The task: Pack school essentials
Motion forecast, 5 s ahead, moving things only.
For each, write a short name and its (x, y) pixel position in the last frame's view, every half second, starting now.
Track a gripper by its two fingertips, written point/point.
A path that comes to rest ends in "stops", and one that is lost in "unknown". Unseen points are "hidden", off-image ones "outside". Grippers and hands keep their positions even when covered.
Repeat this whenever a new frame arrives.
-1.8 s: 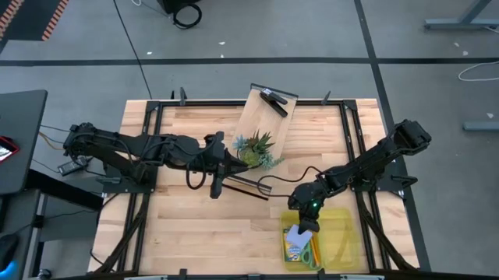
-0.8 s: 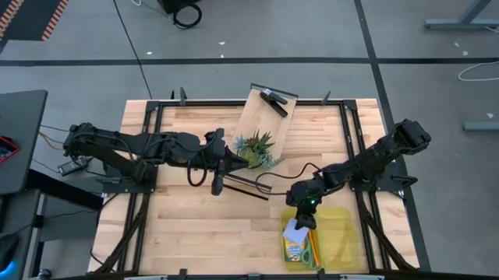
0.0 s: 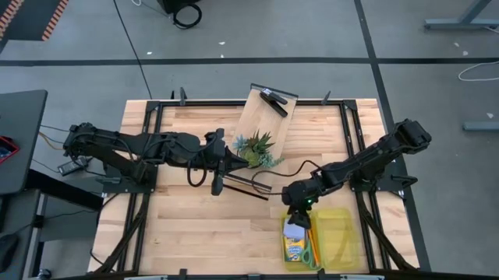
robot's left gripper: (249, 162)/(249, 164) (245, 165)/(245, 166) (241, 161)/(241, 162) (228, 131)/(228, 132) (204, 93)/(204, 94) (150, 66)/(151, 66) (105, 58)/(105, 58) (94, 75)/(94, 75) (106, 87)/(106, 87) (131, 94)/(131, 95) (147, 101)/(147, 102)
robot's right gripper: (289, 225)/(289, 216) (283, 218)/(282, 209) (290, 178)/(291, 170) (307, 147)/(307, 141) (353, 91)/(353, 88) (396, 63)/(395, 61) (440, 39)/(440, 36) (486, 26)/(486, 24) (492, 34)/(491, 32) (474, 44)/(473, 41) (427, 64)/(426, 62)

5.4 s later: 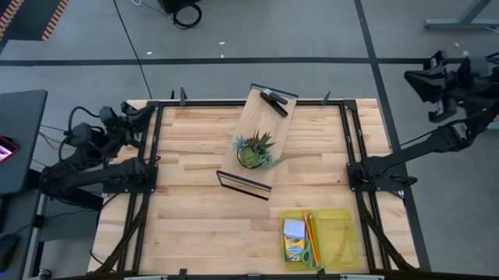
robot's left gripper: (156, 106)/(156, 106) (170, 116)/(170, 116) (175, 124)/(175, 124) (188, 139)/(188, 139) (193, 142)/(193, 142) (187, 140)/(187, 140) (187, 139)/(187, 139) (190, 144)/(190, 144) (197, 153)/(197, 153) stops
robot's right gripper: (403, 76)/(403, 74) (369, 95)/(369, 93) (350, 106)/(350, 105) (334, 119)/(334, 117) (330, 129)/(330, 127) (319, 139)/(319, 138) (308, 147)/(308, 147) (305, 150)/(305, 150) (304, 154)/(304, 154) (304, 160)/(304, 159) (304, 160)/(304, 160)

